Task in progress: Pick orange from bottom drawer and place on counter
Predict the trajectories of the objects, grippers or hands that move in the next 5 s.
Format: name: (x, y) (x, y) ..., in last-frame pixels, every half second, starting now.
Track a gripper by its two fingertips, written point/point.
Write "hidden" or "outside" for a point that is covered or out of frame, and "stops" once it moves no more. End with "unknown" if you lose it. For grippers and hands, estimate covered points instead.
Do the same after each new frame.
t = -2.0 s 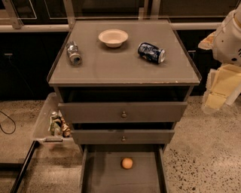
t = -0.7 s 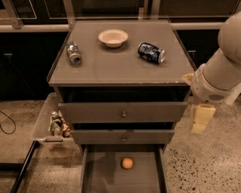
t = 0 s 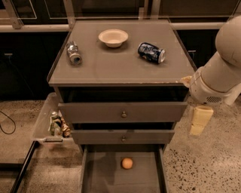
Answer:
robot gripper with yellow fingers: (181, 80)/(194, 135) (171, 99)/(180, 147) (164, 113)/(171, 158) (161, 122)/(165, 165) (160, 125)/(163, 167) (159, 130)/(161, 168) (157, 136)/(157, 171) (156, 139)/(156, 173) (155, 142)/(155, 175) (150, 143)/(152, 175) (145, 144)/(148, 175)

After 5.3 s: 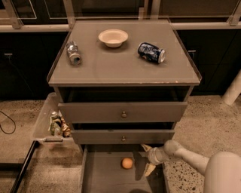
robot gripper with yellow fingers: (142, 145)/(146, 176) (141, 145)/(145, 176) (136, 147)/(140, 177) (131, 149)/(135, 179) (130, 150)/(133, 179) (128, 151)/(130, 180) (127, 153)/(128, 179) (126, 157)/(126, 175) (125, 159)/(125, 172) (125, 158)/(125, 171) (127, 157)/(127, 170)

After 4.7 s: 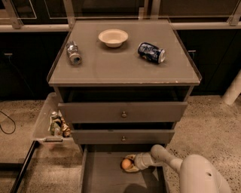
orange: (127, 164) (129, 163) (131, 162) (133, 154) (136, 145) (135, 147) (132, 147) (126, 138) (118, 122) (114, 111) (111, 111)
robot gripper with yellow fingers: (125, 157)/(125, 171) (127, 156)/(128, 170) (129, 155)/(130, 169) (131, 146)/(132, 161) (133, 138)/(135, 153) (132, 139)/(134, 155) (129, 138)/(132, 156) (121, 129)/(126, 147) (113, 113)/(119, 132) (108, 101)/(114, 121) (105, 101)/(112, 121)

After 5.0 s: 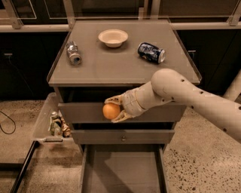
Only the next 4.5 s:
orange: (111, 111) (109, 102) (110, 85) (113, 63) (112, 49) (115, 49) (124, 52) (129, 57) (128, 59) (127, 60)
robot gripper with yellow fingers: (105, 101)/(112, 121) (101, 92)/(109, 114) (103, 74)/(111, 97) (106, 51)/(114, 74) (107, 37)/(111, 60) (111, 38)/(113, 59) (120, 42)/(120, 62) (126, 47)/(125, 66) (125, 49)/(125, 68) (125, 50)/(124, 69)

